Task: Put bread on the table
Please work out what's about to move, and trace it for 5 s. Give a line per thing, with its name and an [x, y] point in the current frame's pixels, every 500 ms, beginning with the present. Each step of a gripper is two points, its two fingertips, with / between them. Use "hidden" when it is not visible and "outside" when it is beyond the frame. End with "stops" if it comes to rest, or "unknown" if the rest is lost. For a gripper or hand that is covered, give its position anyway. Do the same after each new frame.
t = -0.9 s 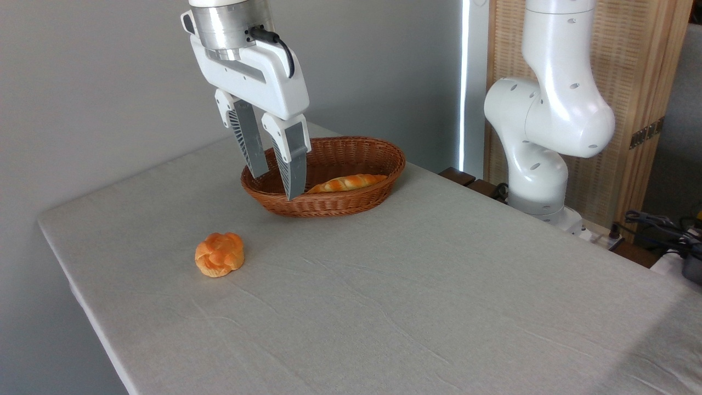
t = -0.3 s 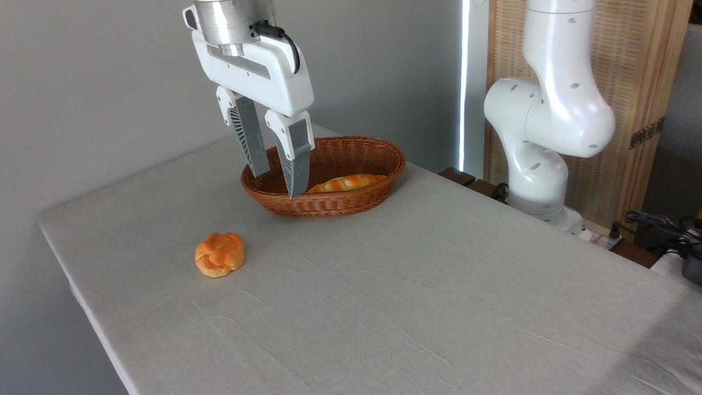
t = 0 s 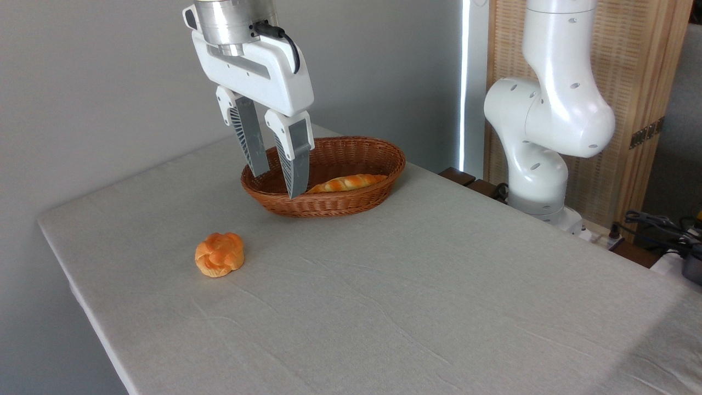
long braided bread: [347, 187] [347, 187] [347, 187] [347, 187] [347, 187] [347, 187] [347, 188] [344, 185] [335, 180] [326, 174] [306, 181]
robot gripper: [258, 177]/[293, 199] [256, 174]/[290, 196] [278, 149]/[303, 172] [320, 142]/[324, 160] [332, 158]/[335, 175] [342, 173]/[342, 188] [347, 182]/[343, 194] [343, 181]/[340, 191] [333, 176]/[332, 185] [322, 171]/[324, 178] [303, 173]/[309, 179]

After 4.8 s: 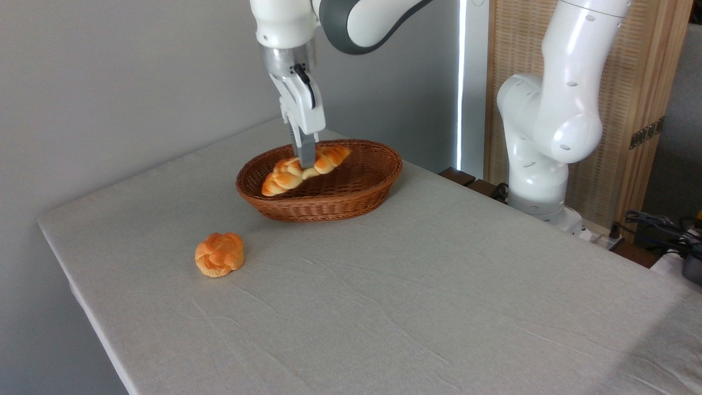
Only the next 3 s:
long braided bread: [306, 170] [306, 192] [305, 220] [304, 255] [305, 278] stops
robot gripper: [304, 163]/[308, 169] [303, 183]/[310, 189] [300, 209]/[310, 218] [295, 240]/[309, 255] [269, 219]/[292, 244] [250, 173]/[288, 196] [240, 183]/[281, 205]

